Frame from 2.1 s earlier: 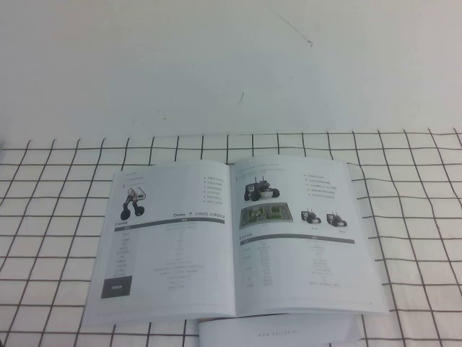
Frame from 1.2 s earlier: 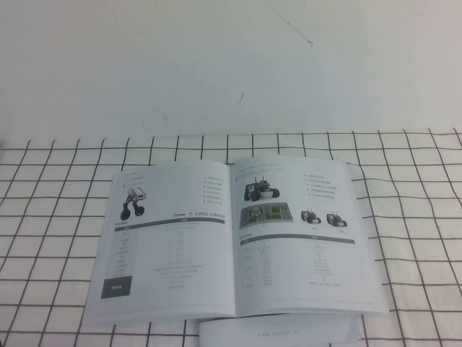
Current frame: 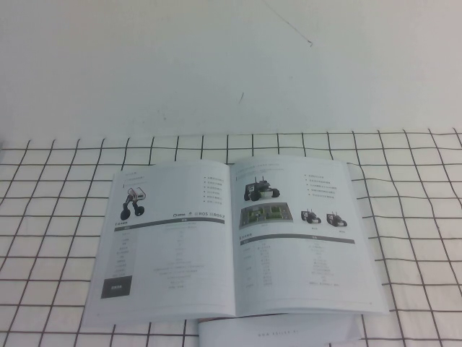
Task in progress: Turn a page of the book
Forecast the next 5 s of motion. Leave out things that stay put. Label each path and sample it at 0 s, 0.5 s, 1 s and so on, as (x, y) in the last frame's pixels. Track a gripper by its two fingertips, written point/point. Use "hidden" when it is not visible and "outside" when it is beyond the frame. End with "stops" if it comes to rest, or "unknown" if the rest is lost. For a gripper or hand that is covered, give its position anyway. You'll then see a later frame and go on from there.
robot's left gripper: outside outside (87, 167)/(87, 167) (91, 212)/(91, 212) (136, 243)/(136, 243) (121, 266)/(122, 266) stops
robot's right gripper: outside outside outside outside (437, 231)/(437, 231) (360, 242)/(360, 242) (350, 229)/(362, 219) (338, 229)/(362, 219) (339, 245)/(365, 240) (334, 249)/(360, 246) (302, 237)/(325, 238)

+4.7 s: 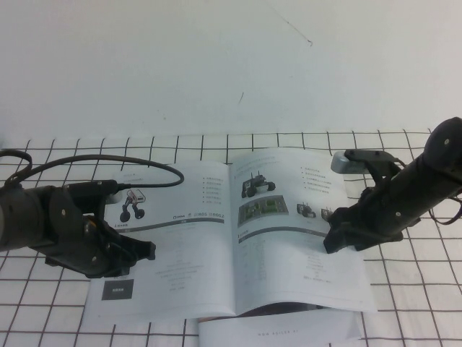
robot's left gripper: (123, 265)/(123, 265) (123, 265)/(123, 265) (126, 219)/(126, 219) (192, 230)/(192, 230) (197, 253)/(197, 253) stops
robot's right gripper: (325, 247)/(350, 245) (294, 228)/(316, 230) (299, 203)/(320, 201) (335, 223)/(360, 217) (334, 239)/(360, 235) (322, 244)/(346, 242) (342, 251)/(368, 246) (317, 247)/(340, 246) (292, 231)/(313, 234) (337, 235)/(362, 231) (338, 252)/(363, 249)

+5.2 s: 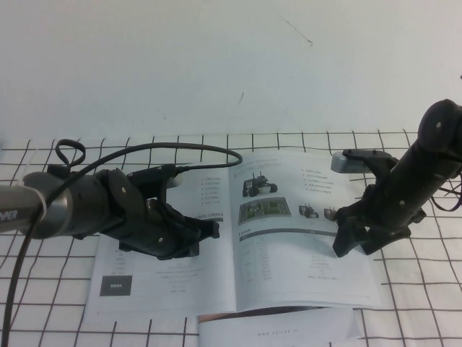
printed book page: (298, 228) (281, 216) (295, 225) (298, 226) (299, 227) (299, 227) (299, 227) (295, 223) (292, 219) (300, 227) (300, 227)
robot's right gripper: (335, 252)/(360, 250) (304, 242)/(325, 243) (276, 219)/(293, 224) (315, 223)/(336, 223) (353, 244)/(377, 241) (345, 250)/(368, 248) (345, 257)/(368, 255) (344, 259)/(367, 257) (300, 227)/(318, 231) (319, 227)/(340, 227) (347, 250)/(369, 247)

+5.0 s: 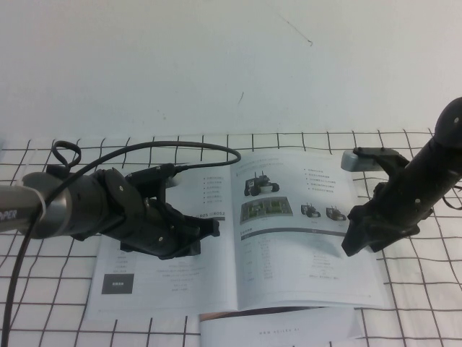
printed book page: (300, 227) (290, 216) (278, 207) (266, 198) (252, 192) (238, 186) (233, 184) (238, 182) (242, 182) stops
robot's left gripper: (201, 252)/(201, 252) (201, 252)/(201, 252) (201, 252)/(201, 252) (201, 252)/(201, 252) (202, 252)/(202, 252) (202, 252)/(202, 252) (202, 251)/(203, 251) (203, 212)/(204, 212) (173, 191)/(173, 191) (219, 253)/(219, 253) (305, 273)/(305, 273)
robot's right gripper: (347, 250)/(369, 247) (322, 240)/(342, 242) (297, 220)/(314, 226) (279, 196)/(290, 207) (272, 162)/(280, 175) (243, 163)/(250, 176) (243, 144)/(249, 156) (242, 145)/(249, 156) (238, 155)/(245, 164) stops

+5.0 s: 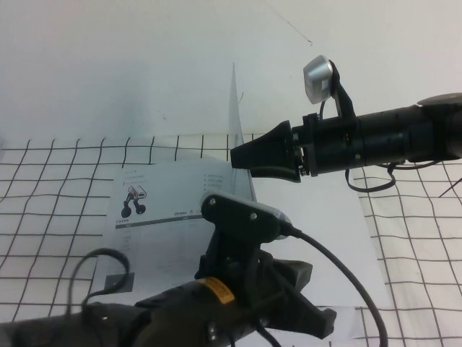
printed book page: (243, 181) (237, 181) (183, 191) (175, 222) (171, 236) stops
robot's left gripper: (305, 273)/(305, 273) (268, 247)/(269, 247) (239, 248)/(239, 248) (223, 255)/(223, 255) (207, 246)/(207, 246) (209, 279)/(210, 279) (197, 176)/(197, 176) (143, 234)/(143, 234) (75, 272)/(75, 272) (74, 271)/(74, 271) (59, 315)/(59, 315)
robot's right gripper: (235, 157)/(242, 164) (235, 156)/(242, 164) (237, 142)/(243, 149) (299, 217)/(302, 215) (306, 244)/(306, 244) (306, 242)/(306, 242) (368, 134)/(368, 134) outside outside outside outside

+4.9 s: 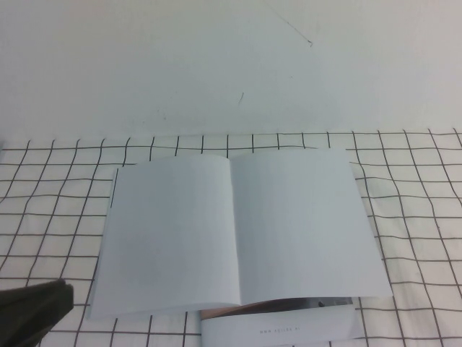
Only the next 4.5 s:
robot's left gripper: (69, 292)/(69, 292) outside outside outside outside stops

